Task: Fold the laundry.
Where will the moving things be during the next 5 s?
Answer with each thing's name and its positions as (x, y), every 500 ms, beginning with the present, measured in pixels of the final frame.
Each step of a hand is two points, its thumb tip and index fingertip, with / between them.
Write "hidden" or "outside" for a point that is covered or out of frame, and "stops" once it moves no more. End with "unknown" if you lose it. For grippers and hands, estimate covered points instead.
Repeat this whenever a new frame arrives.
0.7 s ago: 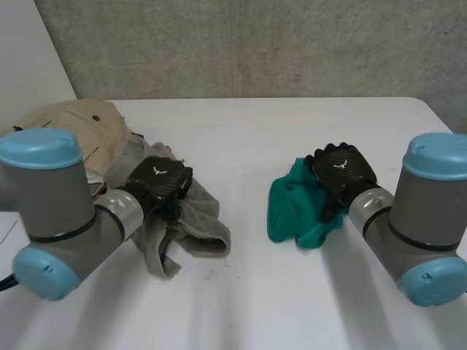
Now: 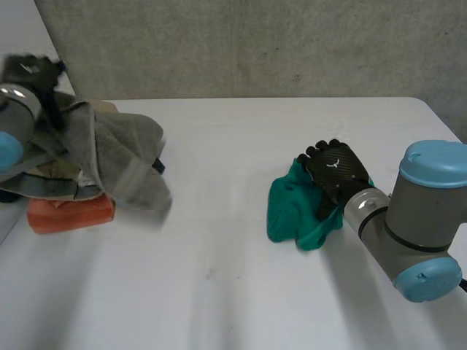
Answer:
green towel: (314, 202) (315, 187) (316, 173) (271, 219) (237, 111) (243, 185) (247, 230) (247, 216) (251, 183) (261, 153) (265, 117)
left robot hand: (58, 124)/(63, 67) (121, 164)/(135, 102) (184, 203)/(206, 136) (233, 216)/(250, 191) (181, 95)/(180, 73) (162, 186)/(173, 142) (140, 252)/(158, 194) (127, 262)/(146, 201) (131, 217)/(149, 159) (125, 129)/(138, 95) (121, 71)/(131, 56)
right robot hand: (321, 216)/(301, 160) (321, 182)/(306, 141) (321, 148)/(311, 122) (273, 152)/(255, 120) (304, 86)/(293, 55) (326, 153)/(296, 103) (311, 211)/(272, 156) (272, 177)/(246, 143) (299, 83)/(285, 62) (352, 74)/(341, 53) (394, 70)/(385, 48)

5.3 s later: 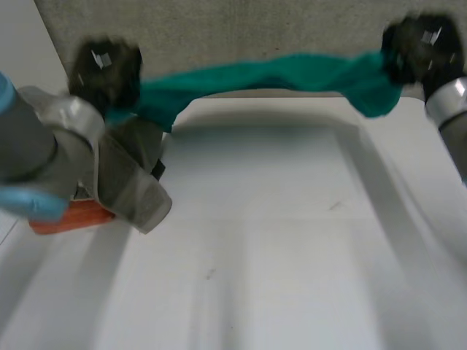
green towel: (255, 82) (271, 173) (273, 194) (270, 197) (262, 191) (259, 188) (260, 192) (260, 193) (258, 191) (268, 183) (287, 126)
left robot hand: (125, 108)/(137, 93) (156, 197)/(167, 175) (157, 228)/(170, 206) (152, 235)/(166, 213) (150, 202)/(162, 182) (145, 196)/(156, 178) (142, 205)/(153, 187) (139, 210)/(151, 192) (137, 209)/(150, 191) (130, 189)/(144, 171) (123, 162)/(136, 143)
right robot hand: (394, 77)/(386, 55) (382, 189)/(355, 154) (417, 222)/(383, 189) (440, 230)/(403, 202) (382, 221)/(343, 195) (383, 226)/(354, 207) (406, 236)/(367, 205) (396, 242)/(351, 211) (385, 226)/(352, 205) (388, 209)/(367, 195) outside

